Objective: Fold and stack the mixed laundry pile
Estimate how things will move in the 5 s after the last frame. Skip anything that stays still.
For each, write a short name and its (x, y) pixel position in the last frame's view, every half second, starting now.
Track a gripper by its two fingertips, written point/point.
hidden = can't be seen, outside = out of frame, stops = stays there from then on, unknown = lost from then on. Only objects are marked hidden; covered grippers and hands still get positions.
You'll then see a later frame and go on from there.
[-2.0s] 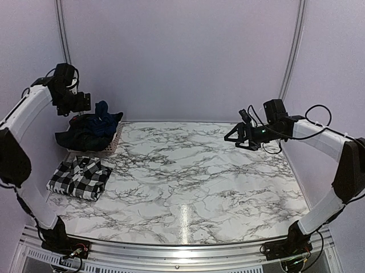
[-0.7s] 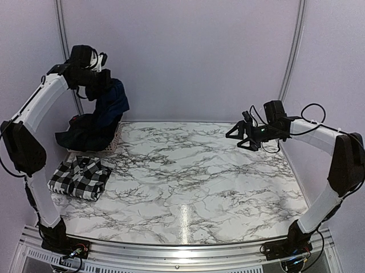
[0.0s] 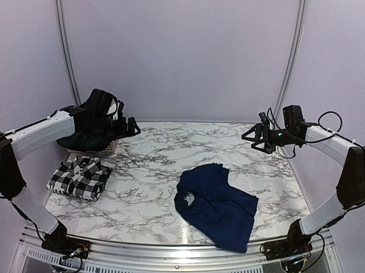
navy blue t-shirt: (218, 205) (217, 207) (208, 201) (202, 197) (195, 194) (178, 186) (175, 184) (177, 183) (187, 154) (199, 113) (194, 123)
robot's left gripper: (122, 135)/(141, 131) (176, 187)/(191, 193) (165, 176)/(170, 176) (173, 186)/(191, 189) (179, 211)/(192, 216) (135, 190)/(155, 192) (117, 195)/(135, 195) (130, 193)/(136, 193) (157, 150)/(157, 150) (154, 66)/(154, 66) (143, 46)/(143, 46)
robot's right gripper: (242, 137)/(251, 146) (240, 166)/(250, 173) (234, 190)/(244, 195) (229, 193)/(242, 194) (230, 186)/(243, 188) (229, 192)/(241, 194) (218, 216)/(229, 215) (196, 214)/(201, 213) (220, 144)/(220, 144) (255, 53)/(255, 53) (249, 52)/(249, 52)

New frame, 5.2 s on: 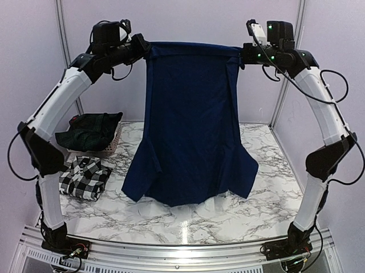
navy blue t-shirt: (192, 128) (191, 55) (175, 83) (197, 164) (185, 185) (185, 185) (185, 185) (185, 185) (186, 184) (191, 180) (202, 169)
robot's left gripper: (149, 44)/(149, 44) (129, 11)/(129, 11) outside (141, 88)/(141, 88) (116, 125)/(135, 116) (145, 148)/(165, 149) (140, 160)/(160, 161) (140, 153)/(160, 154) (143, 146)/(162, 147) (139, 147)/(158, 149) (135, 156)/(154, 160)
robot's right gripper: (242, 52)/(242, 52) (244, 12)/(244, 12) outside (230, 82)/(235, 82) (224, 128)/(237, 128) (226, 186)/(237, 188) (237, 180)/(246, 183) (234, 134)/(242, 135) (230, 189)/(238, 191) (243, 179)/(251, 183) (243, 125)/(252, 127)

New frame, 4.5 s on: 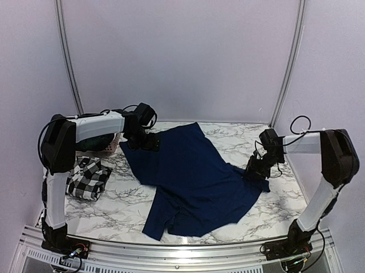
navy blue t-shirt: (191, 180) (203, 168) (203, 168) (201, 166) (198, 163) (197, 161) stops
robot's left gripper: (139, 147)/(158, 149) (135, 156)/(154, 160) (138, 149)/(156, 153) (137, 159)/(155, 162) (139, 173)/(159, 177) (132, 160)/(153, 162) (130, 170)/(150, 173) (137, 162)/(157, 164) (138, 163)/(159, 166) (138, 166)/(158, 170) (138, 167)/(158, 171)
robot's right gripper: (244, 175)/(251, 179) (243, 124)/(252, 126) (225, 160)/(235, 162) (234, 169)/(243, 171) (236, 148)/(244, 149) (230, 159)/(240, 160) (244, 173)/(252, 177) (247, 158)/(256, 160) (241, 182)/(250, 183) (251, 179)/(261, 180) (249, 173)/(257, 174)

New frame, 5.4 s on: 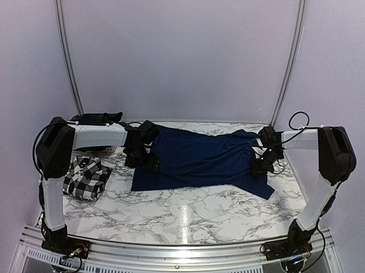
navy blue t-shirt: (200, 160) (202, 163) (204, 167) (205, 169) (205, 169) (203, 173) (200, 177) (198, 180) (197, 184) stops
robot's left gripper: (137, 166)/(156, 170) (136, 166)/(156, 170) (135, 166)/(155, 170) (134, 168)/(153, 172) (135, 182)/(143, 184) (125, 203)/(135, 205) (126, 180)/(145, 180) (138, 157)/(156, 156) (126, 174)/(144, 174) (133, 146)/(152, 144) (131, 138)/(147, 134)
robot's right gripper: (250, 176)/(252, 176) (251, 169)/(251, 169) (243, 211)/(243, 211) (236, 179)/(246, 179) (240, 197)/(249, 198) (247, 216)/(256, 218) (244, 191)/(254, 193) (237, 191)/(246, 193) (243, 210)/(253, 213) (240, 148)/(249, 152) (242, 136)/(248, 138)

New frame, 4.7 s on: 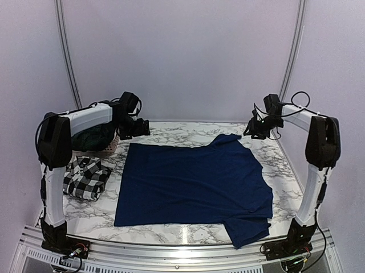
robot's left gripper: (132, 138)/(149, 134) (132, 138)/(149, 135) (133, 136)/(149, 134) (131, 140)/(143, 140) (131, 140)/(143, 139) (139, 141)/(141, 140) (140, 132)/(140, 132) (136, 135)/(136, 135) (129, 146)/(129, 146) (128, 163)/(129, 163) (129, 144)/(139, 143)
robot's right gripper: (244, 134)/(251, 137) (237, 138)/(243, 140) (234, 144)/(234, 144) (241, 142)/(241, 142) (240, 142)/(240, 142) (241, 143)/(241, 143) (243, 133)/(243, 133) (247, 140)/(247, 140) (251, 153)/(251, 153) (251, 169)/(252, 169) (256, 146)/(263, 148)

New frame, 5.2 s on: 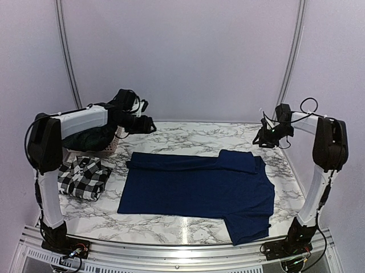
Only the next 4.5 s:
robot's left gripper: (145, 131)/(156, 130) (196, 148)/(206, 146) (190, 152)/(201, 150) (173, 139)/(184, 136) (203, 163)/(214, 167) (222, 166)/(230, 175) (235, 172)/(240, 181) (235, 178)/(235, 178) (228, 181)/(228, 181) (218, 183)/(220, 191)
robot's right gripper: (253, 143)/(259, 146) (249, 149)/(255, 152) (246, 151)/(246, 151) (244, 147)/(244, 147) (247, 184)/(247, 184) (249, 190)/(249, 190) (250, 190)/(250, 190) (250, 188)/(250, 188) (253, 190)/(253, 190) (251, 191)/(256, 194)

